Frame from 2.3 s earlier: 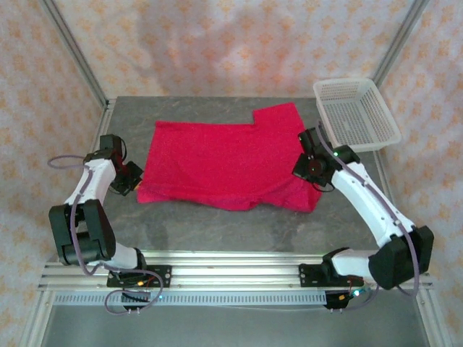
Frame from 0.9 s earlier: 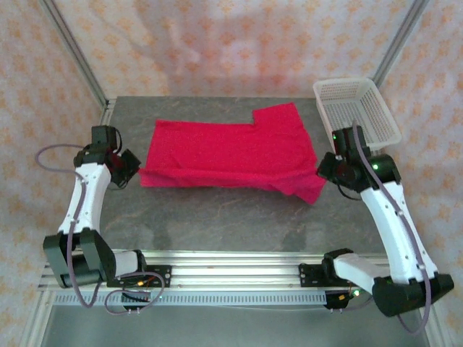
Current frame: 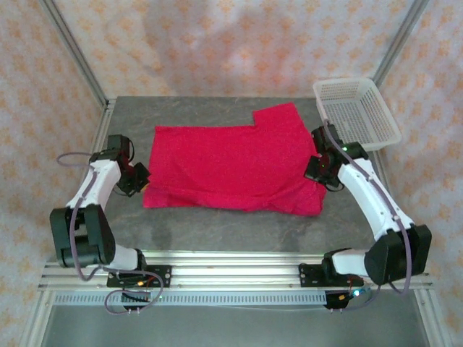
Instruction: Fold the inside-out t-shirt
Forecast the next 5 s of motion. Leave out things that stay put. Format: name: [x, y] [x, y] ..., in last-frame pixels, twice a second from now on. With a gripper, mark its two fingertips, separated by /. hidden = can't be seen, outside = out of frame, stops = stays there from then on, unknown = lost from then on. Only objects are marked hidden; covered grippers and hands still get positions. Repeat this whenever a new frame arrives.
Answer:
red t-shirt: [236, 165] [236, 161] [234, 159] [233, 159] [231, 159] [229, 159] [225, 162] stops
robot's left gripper: [145, 186]/[145, 185] [147, 176]/[147, 176] [149, 171]/[149, 171] [141, 173]/[153, 163] [158, 182]/[168, 171] [144, 187]/[152, 174] [141, 193]/[149, 181] [144, 180]/[156, 170] [144, 183]/[156, 172] [145, 183]/[157, 173] [145, 187]/[158, 177]
robot's right gripper: [318, 178]/[318, 178] [314, 160]/[314, 160] [306, 155]/[306, 155] [295, 145]/[308, 149] [287, 178]/[294, 183] [299, 194]/[299, 195] [303, 196]/[303, 196] [272, 179]/[282, 183] [268, 184]/[270, 185] [261, 159]/[261, 159] [252, 152]/[264, 155]

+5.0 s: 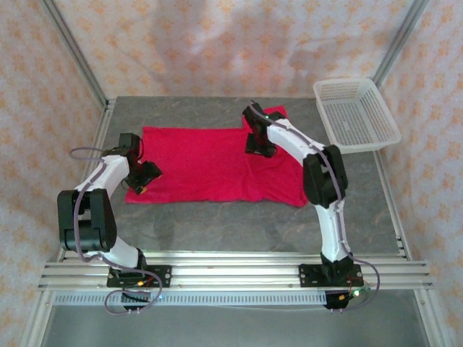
red t-shirt: [224, 161] [223, 165] [222, 168] [221, 172] [221, 172] [221, 172] [222, 172] [222, 175] [223, 181] stops
robot's left gripper: [145, 187]/[158, 177] [148, 191]/[159, 181] [137, 194]/[147, 182] [136, 186]/[149, 176] [142, 163]/[155, 153] [149, 158]/[161, 148] [146, 184]/[160, 174] [146, 198]/[159, 188] [140, 170]/[155, 159] [141, 140]/[153, 131] [138, 139]/[150, 130]
robot's right gripper: [252, 152]/[264, 154] [272, 186]/[278, 188] [292, 205]/[296, 207] [291, 187]/[298, 190] [273, 177]/[277, 179] [265, 160]/[272, 163] [272, 185]/[281, 188] [281, 198]/[290, 202] [282, 161]/[296, 167] [285, 123]/[295, 129] [283, 128]/[288, 130]

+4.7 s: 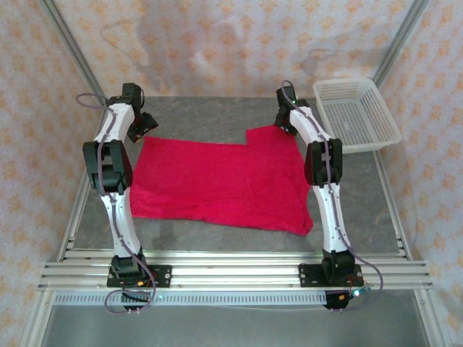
red t-shirt: [223, 181] [223, 181] [223, 181] [222, 183] [221, 186] [220, 190] [220, 194] stops
robot's left gripper: [138, 138]/[151, 129] [143, 141]/[154, 132] [150, 135]/[150, 135] [148, 137]/[148, 137] [142, 150]/[142, 150] [137, 165]/[137, 165] [129, 172]/[141, 164] [146, 162]/[157, 155] stops
robot's right gripper: [282, 125]/[292, 130] [284, 128]/[286, 129] [285, 128]/[285, 128] [286, 125]/[286, 125] [296, 149]/[296, 149] [302, 172]/[302, 172] [299, 184]/[310, 190] [265, 165]/[278, 168] [259, 168]/[270, 170] [265, 171]/[266, 171] [261, 196]/[262, 196]

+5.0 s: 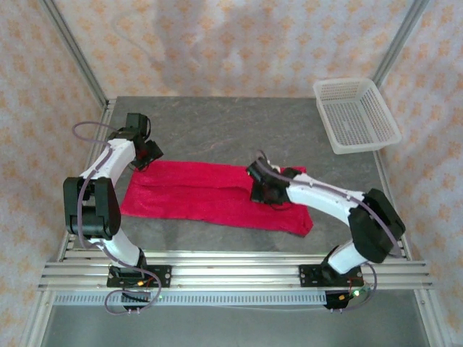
red t-shirt: [220, 196] [220, 196] [219, 196] [216, 199] [215, 200] [215, 200] [215, 200] [215, 200] [218, 189] [222, 179] [222, 177]
robot's left gripper: [146, 163]/[156, 155] [148, 163]/[158, 156] [155, 170]/[165, 164] [150, 169]/[159, 161] [151, 168]/[160, 161] [153, 163]/[163, 156] [153, 163]/[163, 156] [153, 163]/[163, 155] [159, 177]/[169, 169] [156, 166]/[167, 159] [152, 170]/[163, 163]
robot's right gripper: [261, 195]/[262, 195] [262, 180]/[275, 184] [262, 174]/[274, 178] [280, 204]/[293, 208] [284, 194]/[296, 199] [267, 190]/[280, 193] [266, 211]/[279, 213] [262, 184]/[278, 188] [267, 183]/[281, 189] [273, 158]/[290, 163] [295, 164]/[316, 171]

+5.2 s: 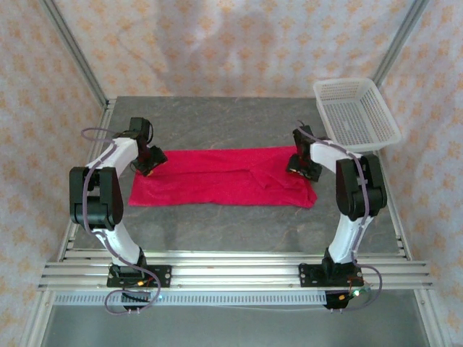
red t-shirt: [222, 177] [225, 177] [233, 178] [229, 179] [217, 179] [204, 179] [203, 179] stops
robot's left gripper: [152, 170]/[163, 163] [153, 176]/[163, 169] [160, 168]/[170, 160] [143, 161]/[152, 151] [139, 164]/[147, 153] [136, 166]/[143, 154] [137, 166]/[145, 155] [201, 160]/[214, 156] [221, 179]/[233, 181] [209, 182]/[209, 182] [165, 202]/[167, 202]
robot's right gripper: [294, 172]/[311, 177] [299, 173]/[300, 173] [311, 169]/[311, 169] [286, 153]/[286, 153] [224, 144]/[224, 144] [194, 151]/[195, 151] [193, 162]/[207, 160] [253, 169]/[253, 169] [268, 167]/[268, 167] [241, 169]/[241, 169] [235, 172]/[235, 172]

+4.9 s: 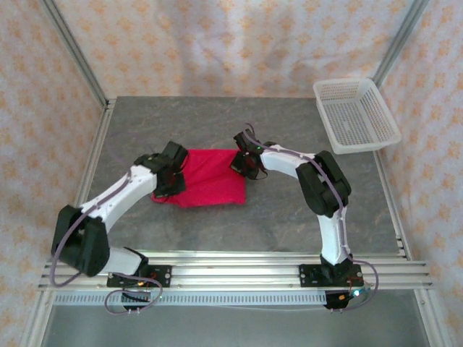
red t-shirt: [200, 178] [198, 180] [198, 181] [197, 179] [197, 179] [197, 179] [219, 184] [219, 185] [219, 185] [222, 178] [223, 175]
robot's left gripper: [173, 190]/[173, 190] [154, 188]/[172, 181] [168, 169]/[180, 165] [171, 149]/[171, 149] [152, 150]/[171, 148] [167, 186]/[178, 182] [192, 149]/[203, 146] [172, 157]/[185, 151] [179, 161]/[182, 160] [184, 144]/[184, 143] [179, 147]/[194, 141]
robot's right gripper: [238, 171]/[238, 171] [234, 171]/[234, 171] [235, 161]/[235, 161] [229, 172]/[229, 172] [230, 171]/[231, 172] [228, 157]/[229, 158] [247, 203]/[250, 204] [239, 144]/[248, 146] [236, 149]/[237, 149] [241, 140]/[241, 140] [244, 140]/[259, 143]

